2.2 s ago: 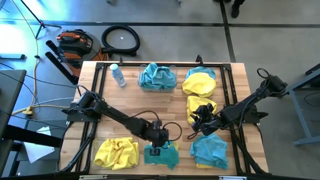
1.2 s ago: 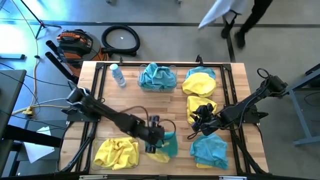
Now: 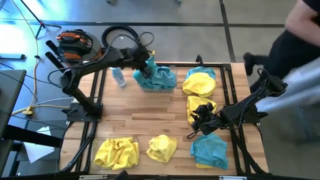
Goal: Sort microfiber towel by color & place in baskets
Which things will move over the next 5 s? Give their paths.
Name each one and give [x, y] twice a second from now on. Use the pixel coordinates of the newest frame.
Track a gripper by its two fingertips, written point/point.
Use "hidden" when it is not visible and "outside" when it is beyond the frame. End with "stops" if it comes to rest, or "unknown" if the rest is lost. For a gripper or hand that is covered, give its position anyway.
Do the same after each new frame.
teal microfiber towel: [146, 69] [148, 78] stops
robot's left gripper: [146, 66]/[146, 66] [150, 77]/[150, 77] [152, 81]/[152, 81] [150, 77]/[152, 79] [149, 85]/[151, 88] [142, 110]/[142, 113] [134, 111]/[135, 114] [133, 112]/[133, 115] stops
robot's right gripper: [190, 114]/[192, 112] [190, 114]/[192, 112] [190, 114]/[192, 112] [190, 114]/[192, 112] [190, 114]/[192, 112] [190, 112]/[192, 109] [188, 108]/[191, 106] [191, 109]/[194, 107] [199, 98]/[203, 96] [204, 88]/[210, 87] [206, 93]/[208, 93]

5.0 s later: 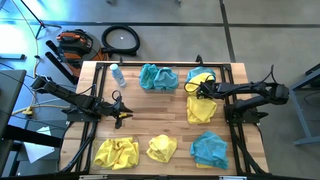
yellow microfiber towel: [199, 84] [193, 87] [175, 106] [147, 130] [123, 146] stops
robot's left gripper: [133, 113]/[133, 116] [133, 113]/[133, 115] [133, 113]/[133, 115] [133, 111]/[133, 114] [133, 111]/[133, 114] [133, 111]/[133, 114] [133, 112]/[133, 115] [133, 113]/[133, 116] [132, 116]/[132, 119] [133, 116]/[133, 119] [132, 132]/[132, 133]
robot's right gripper: [206, 93]/[208, 93] [203, 86]/[203, 86] [185, 105]/[185, 105] [150, 132]/[150, 132] [125, 150]/[125, 150] [127, 149]/[127, 148] [135, 140]/[136, 135] [142, 136]/[143, 132] [159, 130]/[160, 129] [174, 122]/[174, 122] [180, 116]/[180, 116]

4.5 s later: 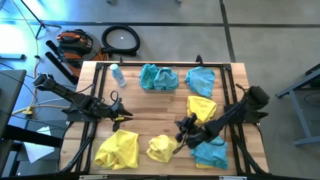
robot's left gripper: [133, 116]/[133, 119] [132, 132]/[132, 133] [131, 146]/[131, 146] [130, 146]/[130, 146] [126, 144]/[126, 144] [118, 152]/[118, 152] [121, 154]/[121, 154] [124, 147]/[124, 147] [130, 130]/[130, 130] [129, 120]/[129, 120] [129, 123]/[129, 123]
robot's right gripper: [174, 122]/[174, 122] [180, 116]/[180, 116] [179, 118]/[179, 118] [179, 118]/[179, 118] [178, 118]/[178, 118] [178, 119]/[178, 119] [178, 118]/[178, 118] [178, 118]/[178, 118] [177, 121]/[177, 121] [187, 125]/[187, 125] [210, 137]/[211, 136]

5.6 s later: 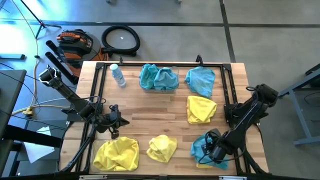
blue microfiber towel: [210, 150] [210, 150] [207, 139] [191, 110] [166, 73] [160, 70] [159, 75] [160, 77] stops
robot's right gripper: [210, 148]/[216, 147] [214, 148]/[214, 148] [213, 133]/[213, 133] [192, 95]/[192, 95] [165, 57]/[165, 57] [172, 66]/[172, 66] [159, 73]/[159, 73] [159, 83]/[159, 83] [155, 78]/[158, 76] [152, 68]/[156, 67] [152, 81]/[155, 80]

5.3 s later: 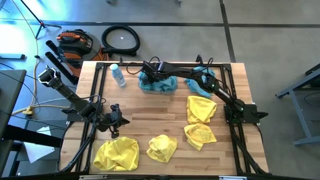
pale yellow microfiber towel: [162, 148] [162, 148] [162, 148] [162, 148] [162, 148] [162, 148] [162, 148] [162, 149] [160, 143] [134, 143] [114, 148]
robot's left gripper: [130, 123]/[130, 123] [129, 123]/[129, 123] [129, 124]/[129, 124] [130, 123]/[130, 123] [139, 120]/[139, 120] [157, 130]/[157, 130] [166, 137]/[165, 141] [167, 145]/[166, 149] [163, 140]/[163, 141] [136, 139]/[136, 139] [102, 148]/[102, 148]
robot's right gripper: [152, 81]/[155, 80] [153, 73]/[156, 72] [164, 88]/[168, 86] [182, 114]/[185, 112] [189, 118]/[192, 116] [187, 121]/[190, 119] [187, 124]/[189, 121] stops

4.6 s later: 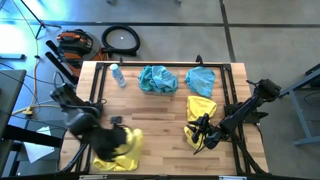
pale yellow microfiber towel: [128, 143] [111, 150] [104, 153] stops
robot's left gripper: [127, 140]/[127, 141] [102, 148]/[102, 148] [109, 155]/[109, 155] [109, 151]/[110, 152] [107, 152]/[107, 156] [116, 139]/[117, 143] [141, 127]/[141, 132] [149, 126]/[149, 131] stops
robot's right gripper: [187, 126]/[188, 123] [187, 126]/[188, 123] [187, 126]/[188, 123] [186, 125]/[188, 122] [186, 125]/[188, 122] [186, 125]/[188, 122] [185, 124]/[187, 121] [181, 122]/[183, 119] [195, 124]/[198, 122] [197, 136]/[201, 133] [197, 138]/[200, 135]

